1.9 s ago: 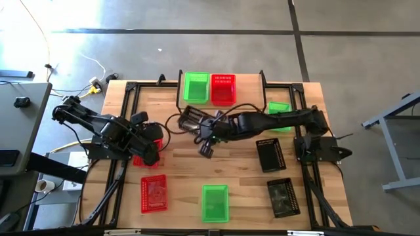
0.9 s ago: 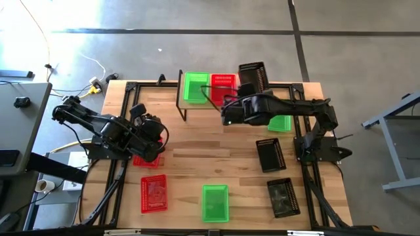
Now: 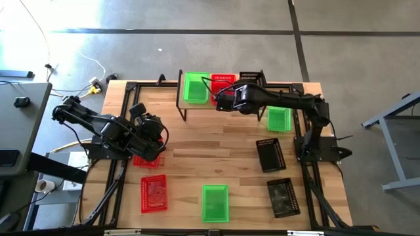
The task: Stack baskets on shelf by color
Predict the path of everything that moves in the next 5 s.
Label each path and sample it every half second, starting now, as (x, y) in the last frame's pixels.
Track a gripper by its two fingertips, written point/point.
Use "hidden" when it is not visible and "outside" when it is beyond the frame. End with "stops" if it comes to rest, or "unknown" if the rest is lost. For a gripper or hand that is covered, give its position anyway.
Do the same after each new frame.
robot's left gripper: (161, 119)/(164, 126) (161, 119)/(164, 126) (161, 119)/(164, 126) (161, 119)/(164, 126) (160, 122)/(164, 129) (159, 128)/(162, 135) (157, 136)/(160, 143) (160, 146)/(163, 154) (161, 149)/(162, 157) stops
robot's right gripper: (242, 96)/(242, 96) (241, 97)/(241, 97) (241, 97)/(242, 96) (239, 93)/(244, 93) (232, 96)/(237, 93) (223, 133)/(226, 128) (220, 169)/(222, 163) (222, 192)/(225, 187) (220, 198)/(225, 195) (225, 194)/(230, 191) (224, 194)/(229, 192)

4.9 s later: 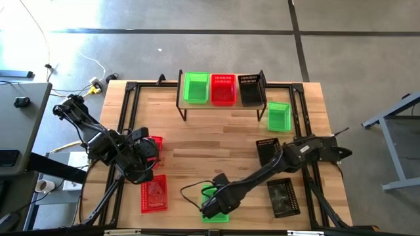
green plastic basket: (215, 203) (215, 206) (210, 194) (205, 183) (197, 169) (186, 152) (179, 143) (178, 142) (175, 139) (176, 137) (177, 136)
robot's left gripper: (160, 152)/(161, 160) (161, 151)/(161, 160) (161, 151)/(161, 160) (160, 156)/(159, 165) (159, 163)/(156, 172) (164, 162)/(162, 170) (170, 163)/(168, 170) (172, 157)/(170, 165) (173, 155)/(172, 160) (174, 155)/(174, 155) (174, 155)/(174, 155)
robot's right gripper: (225, 194)/(229, 192) (223, 194)/(224, 193) (217, 185)/(217, 185) (215, 170)/(215, 170) (213, 159)/(213, 159) (193, 139)/(193, 139) (188, 132)/(188, 132) (187, 130)/(187, 130) (184, 129)/(184, 129) (186, 127)/(186, 127) (186, 126)/(191, 124)

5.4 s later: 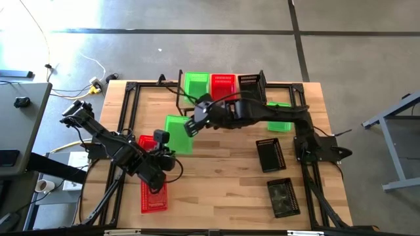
green plastic basket: (178, 134) (180, 117) (188, 96) (194, 82) (195, 78) (196, 80) stops
robot's left gripper: (175, 151)/(175, 152) (180, 134)/(180, 134) (186, 111)/(186, 111) (190, 96)/(190, 97) (193, 92)/(193, 92) (192, 92)/(192, 92) (193, 93)/(193, 93) (193, 92)/(193, 94) (192, 88)/(192, 93) (194, 90)/(194, 96) (187, 77)/(189, 86)
robot's right gripper: (190, 117)/(196, 113) (206, 108)/(211, 102) (217, 107)/(221, 100) (217, 101)/(222, 95) (218, 88)/(224, 83) (219, 82)/(224, 78) (220, 79)/(225, 75) (220, 79)/(225, 74) (220, 79)/(225, 74) (220, 80)/(225, 75) (231, 97)/(236, 92)

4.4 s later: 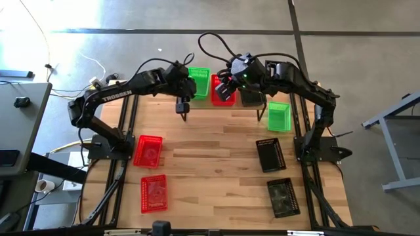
black plastic basket: (270, 155) (270, 155) (270, 155) (270, 155) (270, 155) (270, 155) (271, 156) (271, 158) (259, 155) (248, 130) (250, 112)
robot's left gripper: (194, 91)/(194, 96) (188, 81)/(190, 89) (184, 74)/(187, 83) (180, 79)/(183, 88) (180, 81)/(183, 89) stops
robot's right gripper: (220, 79)/(225, 75) (227, 93)/(232, 88) (235, 127)/(238, 120) (256, 155)/(257, 149) (269, 170)/(269, 164) (271, 174)/(272, 168) (273, 174)/(274, 169) (269, 177)/(269, 177) (252, 169)/(252, 169) (241, 141)/(241, 141) (247, 103)/(247, 103)

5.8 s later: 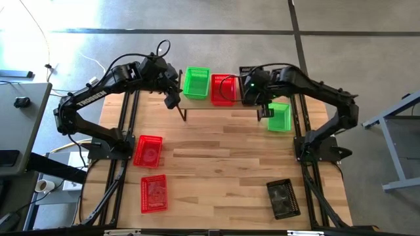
robot's left gripper: (178, 83)/(182, 90) (178, 83)/(182, 90) (178, 83)/(182, 90) (178, 83)/(182, 90) (178, 83)/(182, 90) (178, 83)/(182, 91) (172, 109)/(173, 116) (168, 134)/(168, 142) (155, 155)/(154, 164) (145, 160)/(144, 169) (145, 164)/(144, 172)
robot's right gripper: (257, 98)/(257, 98) (256, 101)/(256, 101) (255, 102)/(255, 100) (252, 102)/(253, 97) (252, 98)/(254, 94) (251, 97)/(253, 93) (249, 95)/(252, 90) (252, 97)/(254, 92) (257, 95)/(260, 91) stops

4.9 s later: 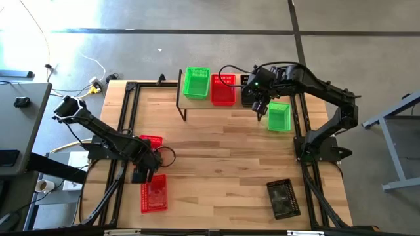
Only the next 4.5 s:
red plastic basket: (148, 151) (147, 151) (152, 154) (165, 146) (177, 110) (189, 74) (199, 66) (206, 66) (209, 72) (211, 76)
robot's left gripper: (145, 162)/(144, 170) (143, 163)/(142, 169) (147, 169)/(147, 170) (163, 169)/(163, 169) (179, 146)/(179, 146) (190, 99)/(190, 99) (193, 66)/(193, 66) (203, 85)/(203, 85) (202, 90)/(202, 90) (203, 93)/(203, 93)
robot's right gripper: (257, 95)/(259, 90) (257, 95)/(259, 90) (255, 94)/(257, 90) (251, 92)/(254, 87) (252, 86)/(255, 82) (252, 82)/(256, 79) (255, 80)/(260, 77) (247, 76)/(252, 74) (228, 60)/(233, 59) (222, 68)/(226, 67)

